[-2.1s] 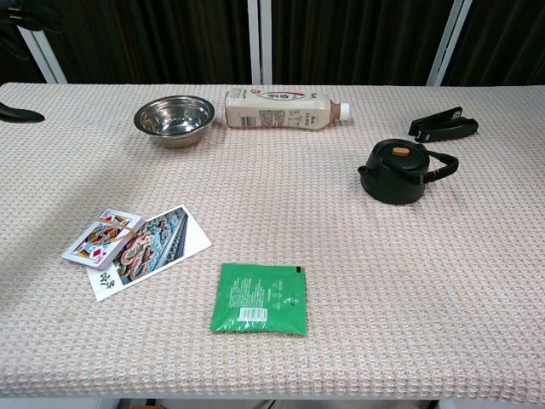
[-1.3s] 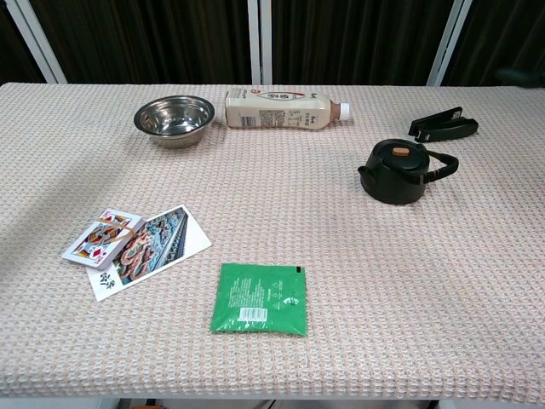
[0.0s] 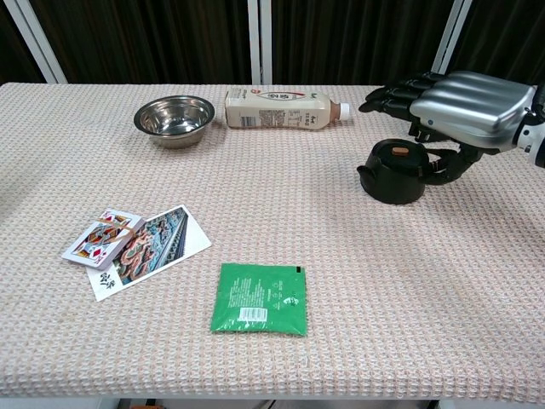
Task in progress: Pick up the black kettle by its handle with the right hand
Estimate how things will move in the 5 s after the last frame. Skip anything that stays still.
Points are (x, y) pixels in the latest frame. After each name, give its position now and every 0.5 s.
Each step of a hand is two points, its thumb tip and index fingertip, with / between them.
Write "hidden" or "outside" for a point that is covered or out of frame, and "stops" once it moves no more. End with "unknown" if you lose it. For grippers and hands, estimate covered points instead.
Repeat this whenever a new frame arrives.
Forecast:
right robot hand: (423, 180)/(359, 109) (396, 146)/(340, 72) (386, 130)/(334, 64) (387, 129)/(336, 63) (394, 109)/(346, 62) (393, 91)/(350, 74) (381, 116)/(350, 112) (376, 117)/(357, 135) (381, 113)/(374, 136) (388, 109)/(400, 135) (390, 110)/(410, 136)

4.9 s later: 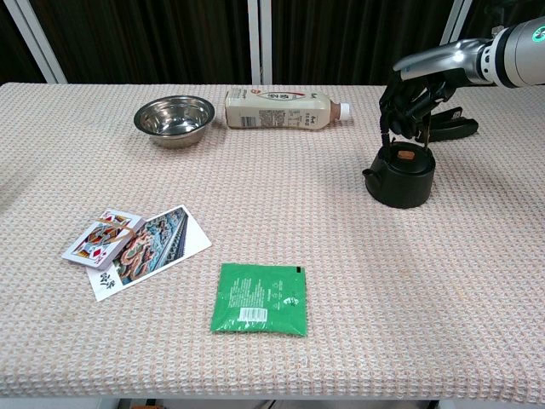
black kettle: (400, 166) (400, 168) (401, 167) (399, 165) (396, 165) (388, 165) (386, 164) (388, 158) (392, 132) (412, 108) (425, 99)
right robot hand: (390, 111)/(409, 136) (389, 108)/(417, 136) (393, 107)/(421, 135) (383, 103)/(420, 129) (381, 103)/(419, 129) (378, 103)/(417, 129) (377, 109)/(417, 127) (375, 116)/(417, 112) (377, 92)/(417, 78) (386, 68)/(423, 48) (393, 63)/(430, 40)

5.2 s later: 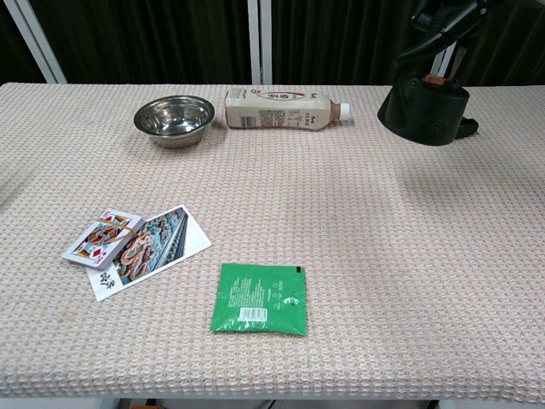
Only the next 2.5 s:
black kettle: (426, 98) (427, 94) (439, 87) (444, 84) (453, 83) (458, 80)
right robot hand: (395, 62)/(432, 40) (403, 32)/(433, 38) (408, 31)/(440, 40) (409, 36)/(443, 43) (412, 47)/(446, 50) (417, 50)/(450, 52)

